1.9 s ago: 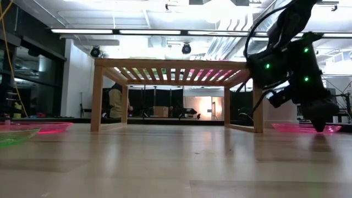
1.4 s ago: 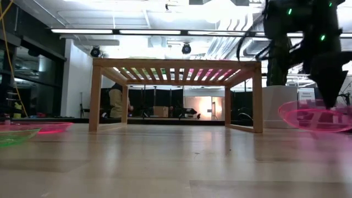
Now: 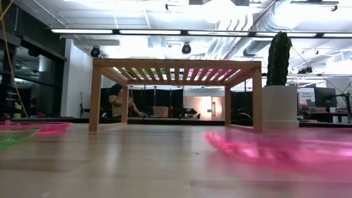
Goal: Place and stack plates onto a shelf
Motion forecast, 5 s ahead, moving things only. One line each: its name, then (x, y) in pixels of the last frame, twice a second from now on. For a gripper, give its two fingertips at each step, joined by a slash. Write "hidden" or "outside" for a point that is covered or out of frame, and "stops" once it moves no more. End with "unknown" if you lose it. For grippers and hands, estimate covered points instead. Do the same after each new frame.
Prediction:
pink translucent plate: (291, 147) (295, 151) (297, 152) (297, 152) (273, 155) (261, 156) (259, 156) (259, 156) (258, 156) (254, 156) (250, 156)
robot's right gripper: outside (307, 24)/(310, 40) (305, 99)/(313, 116) (299, 141)/(309, 152) (304, 149)/(305, 150) (255, 86)/(255, 87) (248, 95)/(256, 114) (238, 130)/(248, 141) (241, 140)/(249, 148) (247, 148)/(251, 154) (251, 152)/(253, 155)

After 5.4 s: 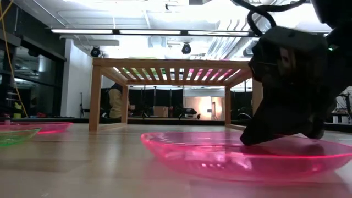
pink translucent plate: (247, 156) hidden hidden hidden hidden (220, 63) (216, 65) (212, 67) stops
robot's left gripper: outside outside outside outside outside outside outside outside outside (46, 2)/outside (13, 111)/(0, 103)
robot's right gripper: (250, 152)/(250, 152) (220, 77)/(220, 77) outside (240, 33)/(240, 33) (242, 56)/(242, 56) (238, 58)/(238, 59) (231, 50)/(241, 59) outside/(230, 5) outside/(229, 2) outside/(231, 11) outside/(234, 18)

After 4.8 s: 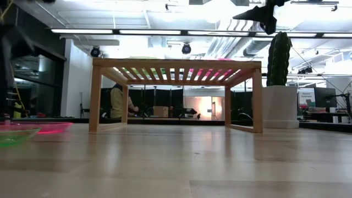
green translucent plate: (10, 136) (10, 136) (10, 136) (10, 136) (17, 130) (32, 100) (84, 38) (146, 9) (151, 36) (150, 57) (147, 63)
robot's left gripper: (1, 90)/outside (19, 125)/(12, 121) (4, 134)/(3, 133) (18, 134)/(24, 130) (7, 150)/(15, 149) (6, 121)/(6, 121) outside outside (149, 21)/(149, 21) (148, 45)/(148, 45) (147, 49)/(147, 49)
robot's right gripper: outside/(233, 16) (234, 4)/(236, 24) (235, 9)/(238, 28) (235, 9)/(238, 28) (236, 9)/(239, 29) (236, 10)/(239, 29) (236, 10)/(239, 29) (236, 10)/(239, 29) (238, 17)/(242, 35) (238, 20)/(243, 37) (238, 20)/(243, 37)

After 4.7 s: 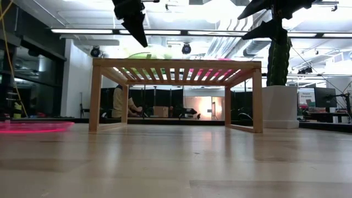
pink translucent plate: (34, 127) (34, 127) (34, 127) (34, 127) (34, 127) (34, 127) (34, 127) (34, 127) (34, 127) (34, 127) (54, 112)
robot's left gripper: (146, 47)/(146, 47) (148, 49)/(148, 49) (150, 50)/(151, 50) (149, 45)/(151, 45) (151, 11)/(153, 4) outside outside (65, 72)/(60, 64) (42, 117)/(41, 119) (39, 131)/(39, 135) (36, 133)/(36, 133)

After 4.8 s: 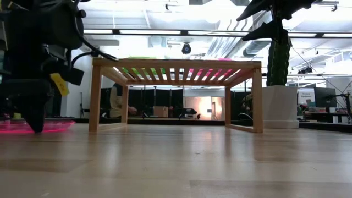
pink translucent plate: (35, 127) (83, 90) (132, 54) (180, 18) (202, 42) (214, 57) (211, 60) (211, 62) (212, 64) stops
robot's left gripper: (39, 133)/(39, 134) (46, 92)/(46, 92) outside outside (208, 33)/(208, 33) (210, 58)/(210, 58) (208, 55)/(211, 57) (199, 32)/(203, 32) outside outside outside
robot's right gripper: (237, 21)/(243, 38) (237, 21)/(243, 39) (237, 21)/(243, 38) outside outside outside outside outside outside outside/(316, 8) outside

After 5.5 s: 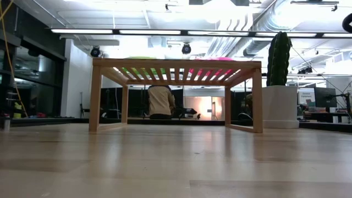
green translucent plate: hidden hidden (344, 153) (344, 153) (341, 159) (319, 128) (277, 73) (230, 22) (186, 11) (151, 31) (146, 59)
robot's right gripper: outside outside outside outside outside (333, 187)/(333, 187) (294, 151)/(294, 151) (222, 63)/(222, 63) outside (173, 36)/(173, 36) (167, 53)/(167, 53)

